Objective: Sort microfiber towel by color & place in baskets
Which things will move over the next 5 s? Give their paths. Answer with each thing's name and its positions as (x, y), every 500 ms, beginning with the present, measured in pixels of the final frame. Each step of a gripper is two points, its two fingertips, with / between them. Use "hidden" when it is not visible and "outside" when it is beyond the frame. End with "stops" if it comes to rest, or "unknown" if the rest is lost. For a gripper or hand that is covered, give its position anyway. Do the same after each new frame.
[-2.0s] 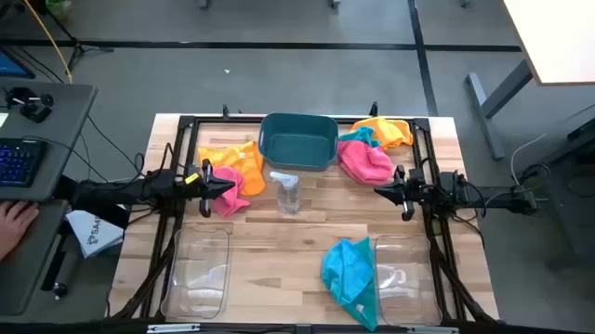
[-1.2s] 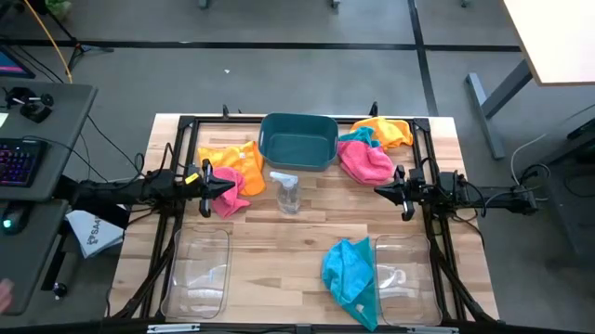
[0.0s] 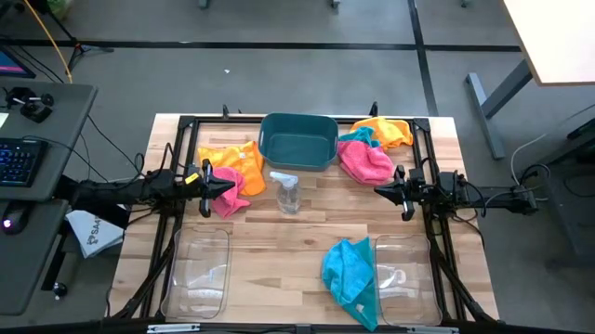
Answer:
pink towel: (364, 161) (364, 161) (364, 161) (364, 161) (364, 161) (364, 161) (365, 161) (371, 175) (393, 227) (409, 284) (401, 271)
robot's right gripper: (374, 190)/(374, 190) (374, 190)/(374, 190) (374, 190)/(374, 190) (384, 170)/(384, 170) (362, 164)/(363, 162) (362, 183)/(372, 173) (365, 179)/(369, 171) (377, 154)/(377, 154) (408, 212)/(408, 212) (425, 282)/(425, 282) (399, 268)/(399, 268)

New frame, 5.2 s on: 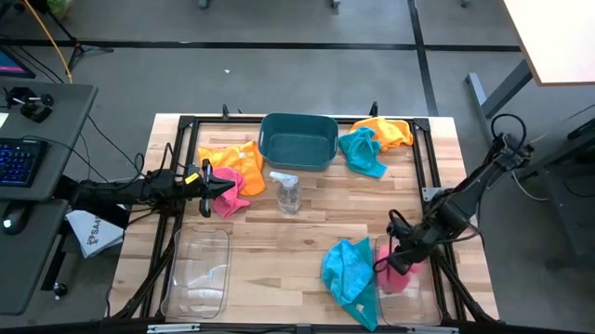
pink towel: (226, 191) (226, 191) (226, 191) (226, 191) (226, 191) (226, 191) (226, 191) (224, 192) (229, 196) (268, 218) (278, 226)
robot's left gripper: (235, 184)/(235, 184) (235, 184)/(235, 184) (235, 184)/(235, 184) (235, 184)/(235, 184) (222, 162)/(222, 162) (219, 188)/(224, 194) (229, 193)/(232, 204) (225, 194)/(231, 204) (234, 205)/(234, 205) (249, 208)/(249, 208) (296, 213)/(296, 213)
robot's right gripper: (397, 262)/(397, 262) (396, 280)/(399, 273) (402, 283)/(402, 266) (345, 192)/(356, 180) (334, 175)/(345, 166) (350, 166)/(362, 157) (361, 167)/(373, 156) (363, 165)/(375, 154) (363, 165)/(374, 153) (366, 163)/(373, 152) (343, 205)/(338, 189)

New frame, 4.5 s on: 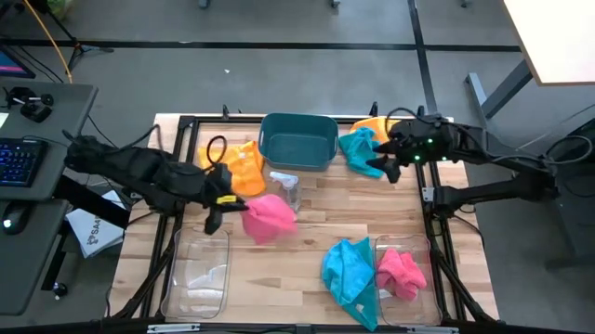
pink towel: (268, 218) (278, 226) (288, 233) (300, 241) (318, 247) (342, 237) (392, 255) (404, 269) (408, 281) (410, 287) (409, 287)
robot's left gripper: (249, 208)/(249, 208) (296, 213)/(296, 213) (296, 225)/(296, 225) (295, 232)/(295, 232) (318, 224)/(318, 224) (310, 218)/(309, 223) (288, 231)/(287, 243) (298, 232)/(298, 243) (288, 212)/(287, 224) (263, 189)/(262, 201) (244, 174)/(242, 186)
robot's right gripper: (366, 163)/(373, 152) (343, 205)/(338, 189) (313, 231)/(311, 211) (303, 248)/(300, 228) (307, 252)/(303, 234) (322, 236)/(322, 235) (377, 247)/(377, 247) (389, 273)/(389, 273) (386, 268)/(386, 268) (394, 281)/(397, 274) (395, 271)/(404, 253)

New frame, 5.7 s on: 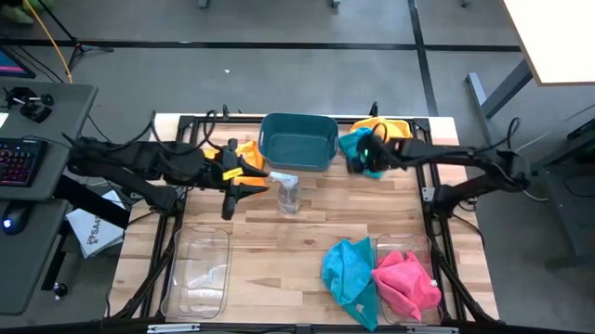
teal towel: (362, 151) (363, 153) (354, 133) (312, 120) (308, 137) (302, 147) stops
turquoise towel: (351, 279) (351, 279) (351, 279) (351, 279) (351, 279) (351, 279) (351, 279) (351, 281) (350, 260) (350, 184) (318, 137)
robot's left gripper: (268, 174)/(269, 185) (271, 126)/(275, 136) (259, 97)/(262, 107) (253, 97)/(254, 106) (256, 102)/(257, 110) (256, 102)/(256, 111) (256, 103)/(256, 112) (256, 104)/(256, 112) (256, 103)/(256, 112) (256, 99)/(257, 108) (256, 86)/(257, 95)
robot's right gripper: (353, 167)/(367, 166) (358, 165)/(371, 165) (360, 131)/(360, 131) (314, 119)/(314, 119) (309, 133)/(312, 132) (310, 164)/(317, 159) (349, 242)/(354, 230) (344, 269)/(347, 254) (347, 265)/(348, 257) (358, 170)/(358, 170) (318, 101)/(318, 101)

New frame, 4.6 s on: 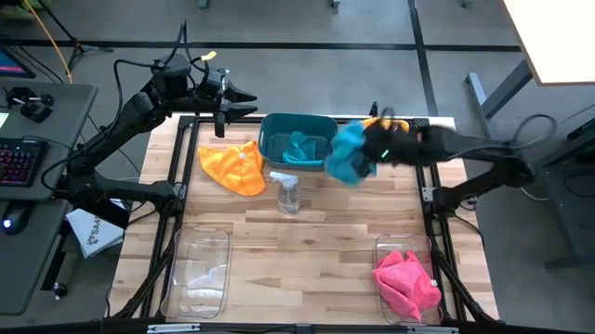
turquoise towel: (350, 154) (310, 132) (296, 127) (299, 134) (301, 141) stops
orange towel: (233, 167) (233, 167) (233, 167) (233, 167) (233, 167) (233, 167) (233, 167) (236, 173) (230, 172) (185, 261) (188, 274)
robot's left gripper: (256, 99)/(257, 108) (254, 83)/(254, 92) (230, 76)/(230, 86) (230, 83)/(229, 92) (237, 131)/(240, 137) (231, 164)/(237, 168) (229, 161)/(236, 165) (235, 173)/(236, 174) (222, 170)/(222, 170) (177, 257)/(177, 257) (197, 262)/(197, 262)
robot's right gripper: (360, 149)/(360, 148) (312, 102)/(312, 102) (310, 136)/(310, 136) (305, 142)/(314, 138) (315, 118)/(329, 112) (327, 113)/(342, 107) (328, 114)/(343, 108) (328, 114)/(343, 108) (327, 113)/(342, 107) (330, 108)/(345, 102) (332, 107)/(347, 100)

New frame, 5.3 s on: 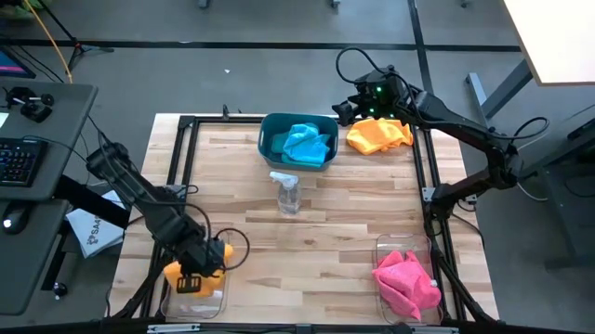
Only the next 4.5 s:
robot's left gripper: (196, 269)/(196, 269) (193, 273)/(193, 273) (206, 269)/(206, 271) (205, 257)/(205, 265) (251, 161)/(254, 167) (253, 126)/(256, 131) (253, 125)/(255, 130) (252, 103)/(254, 110) (249, 93)/(250, 100) (223, 78)/(222, 89)
robot's right gripper: (333, 108)/(348, 101) (334, 110)/(348, 101) (334, 109)/(349, 100) (336, 110)/(351, 100) (363, 133)/(380, 129) (352, 142)/(369, 141) (348, 139)/(365, 138) (351, 147)/(367, 143) (355, 148)/(365, 145) (359, 132)/(359, 131)

